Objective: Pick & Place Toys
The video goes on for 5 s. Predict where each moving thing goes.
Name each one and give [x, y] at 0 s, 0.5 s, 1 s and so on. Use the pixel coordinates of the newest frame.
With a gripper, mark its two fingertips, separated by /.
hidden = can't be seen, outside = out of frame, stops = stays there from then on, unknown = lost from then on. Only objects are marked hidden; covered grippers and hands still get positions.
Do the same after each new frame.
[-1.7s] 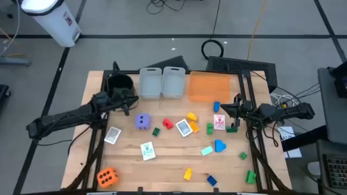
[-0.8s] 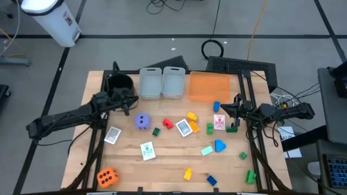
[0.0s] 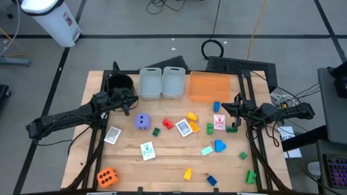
robot's left gripper: [139, 98]/[140, 98] [137, 90]/[138, 91] [127, 77]/[127, 77] [148, 80]/[148, 82] [160, 78]/[161, 84] [163, 77]/[165, 85] [160, 77]/[163, 86] [159, 75]/[161, 83] stops
robot's right gripper: [219, 107]/[219, 107] [229, 97]/[229, 97] [210, 77]/[210, 77] [200, 87]/[202, 85] [212, 88]/[219, 80] [206, 89]/[214, 81] [207, 96]/[217, 96] [212, 101]/[222, 102] [213, 107]/[223, 109] [213, 103]/[222, 106] [214, 102]/[223, 104]

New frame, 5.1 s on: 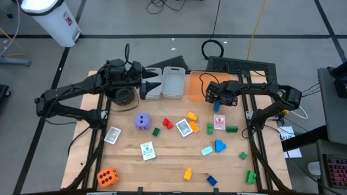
blue toy block: [216, 107] [217, 107] [218, 107] [218, 107] [214, 105] [208, 99] [203, 94] [199, 95] [195, 95] [193, 98] [197, 106]
robot's left gripper: [159, 75]/[161, 83] [159, 75]/[161, 83] [159, 75]/[161, 83] [159, 75]/[161, 83] [159, 75]/[161, 83] [159, 75]/[161, 83] [159, 75]/[161, 83] [161, 79]/[162, 87] [164, 82]/[165, 91] [173, 87]/[173, 96] [190, 91]/[187, 103]
robot's right gripper: [214, 102]/[223, 104] [215, 105]/[224, 107] [216, 105]/[222, 106] [216, 105]/[221, 106] [213, 105]/[217, 106] [205, 99]/[209, 100] [199, 88]/[202, 90] [193, 83]/[194, 83] [191, 86]/[192, 85] [191, 96]/[190, 94] [198, 104]/[195, 102]

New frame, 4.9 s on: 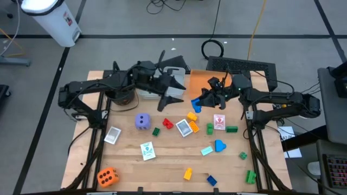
blue toy block: [196, 106] [199, 107] [200, 107] [200, 107] [200, 108] [200, 107] [201, 107] [202, 106] [201, 105] [199, 102] [194, 93]
robot's left gripper: [186, 90]/[184, 101] [197, 97]/[194, 110] [199, 100]/[195, 112] [200, 102]/[196, 115] [199, 104]/[197, 110] [198, 103]/[197, 108] [198, 106]/[197, 108] [198, 107]/[198, 108] [197, 107]/[197, 107] [196, 106]/[196, 106] [190, 93]/[190, 93]
robot's right gripper: [196, 104]/[193, 102] [200, 105]/[197, 104] [201, 105]/[197, 103] [201, 105]/[197, 103] [200, 105]/[196, 104] [200, 104]/[196, 103] [200, 105]/[196, 104] [200, 104]/[196, 103] [199, 101]/[194, 99] [201, 91]/[195, 89] [208, 71]/[201, 70]

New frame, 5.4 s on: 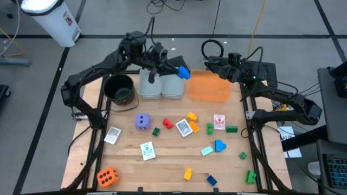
blue toy block: [183, 73] [184, 71] [185, 71] [186, 72] [187, 74] [187, 74] [188, 73] [189, 71] [192, 66] [190, 60] [181, 58]
robot's left gripper: [179, 72]/[179, 72] [180, 70]/[180, 70] [182, 70]/[182, 70] [184, 72]/[184, 72] [183, 72]/[183, 72] [183, 73]/[183, 73] [184, 73]/[183, 73] [184, 69]/[183, 70] [172, 53]/[171, 54] [159, 41]/[157, 44] [155, 48]/[151, 51]
robot's right gripper: [211, 66]/[205, 63] [197, 75]/[198, 67] [191, 82]/[196, 70] [184, 80]/[190, 69] [184, 78]/[189, 69] [185, 75]/[188, 69] [185, 75]/[188, 69] [186, 74]/[190, 68] [190, 68]/[194, 63] [188, 61]/[191, 57] [178, 61]/[181, 57]

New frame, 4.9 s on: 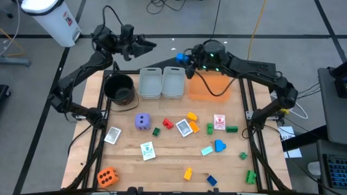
blue toy block: [182, 58] [175, 59] [175, 68] hidden hidden hidden hidden hidden hidden hidden hidden
robot's left gripper: [156, 46]/[152, 49] [147, 51]/[141, 55] [143, 55]/[137, 58] [145, 53]/[141, 57] [149, 55]/[145, 59] [150, 56]/[147, 60] [150, 57]/[147, 61] [150, 57]/[147, 61] [152, 59]/[148, 63] stops
robot's right gripper: [180, 61]/[182, 57] [174, 61]/[176, 58] [173, 78]/[176, 75] [178, 86]/[179, 82] [180, 92]/[182, 89] stops

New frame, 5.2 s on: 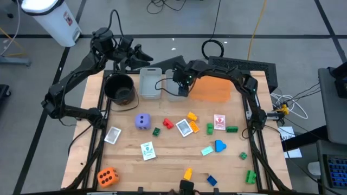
robot's left gripper: [153, 60]/[150, 64] [150, 54]/[148, 59] [135, 60]/[134, 65] [135, 71]/[133, 75] [144, 78]/[143, 82] [144, 95]/[145, 100] [142, 102]/[144, 107] [142, 101]/[144, 106] [143, 99]/[144, 104] stops
robot's right gripper: [181, 91]/[183, 85] [170, 72]/[174, 66] [169, 64]/[173, 59] [182, 73]/[184, 70] [182, 81]/[182, 79] [179, 98]/[182, 91] [185, 101]/[188, 95] [194, 103]/[199, 99] [214, 107]/[221, 105] [218, 114]/[226, 112] [215, 120]/[225, 118]

